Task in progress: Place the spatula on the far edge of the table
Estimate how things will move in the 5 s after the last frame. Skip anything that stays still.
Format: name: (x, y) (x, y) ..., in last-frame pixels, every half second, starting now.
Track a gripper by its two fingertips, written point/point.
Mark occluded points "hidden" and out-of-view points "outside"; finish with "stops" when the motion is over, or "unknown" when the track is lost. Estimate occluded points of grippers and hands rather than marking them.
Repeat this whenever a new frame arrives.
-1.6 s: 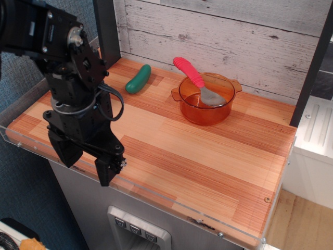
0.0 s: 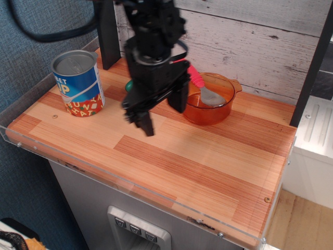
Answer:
red-handled metal spoon: (200, 83) (200, 83) (200, 83) (200, 83) (200, 83) (200, 83) (199, 84) (199, 83) (184, 91) (164, 102) (153, 113)
black robot gripper: (150, 135)/(181, 111) (165, 119)/(196, 98) (181, 103)/(210, 85) (188, 98)/(218, 82) (190, 99)/(221, 85) (192, 100)/(221, 88) (194, 102)/(215, 94) (197, 102)/(209, 97) (181, 110)/(195, 105) (162, 122)/(177, 117) (149, 134)/(166, 129)

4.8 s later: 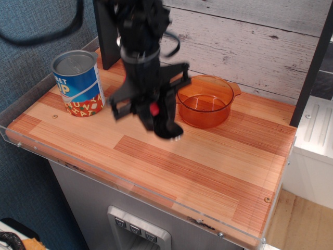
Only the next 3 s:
red-handled metal spoon: (153, 108) (154, 120) (155, 131) (151, 144) (143, 145) stops
black robot gripper: (150, 130)/(166, 123) (148, 140)/(165, 137) (146, 150)/(165, 150) (140, 159)/(156, 164) (131, 155)/(148, 163) (127, 149)/(151, 161) (124, 148)/(151, 162)

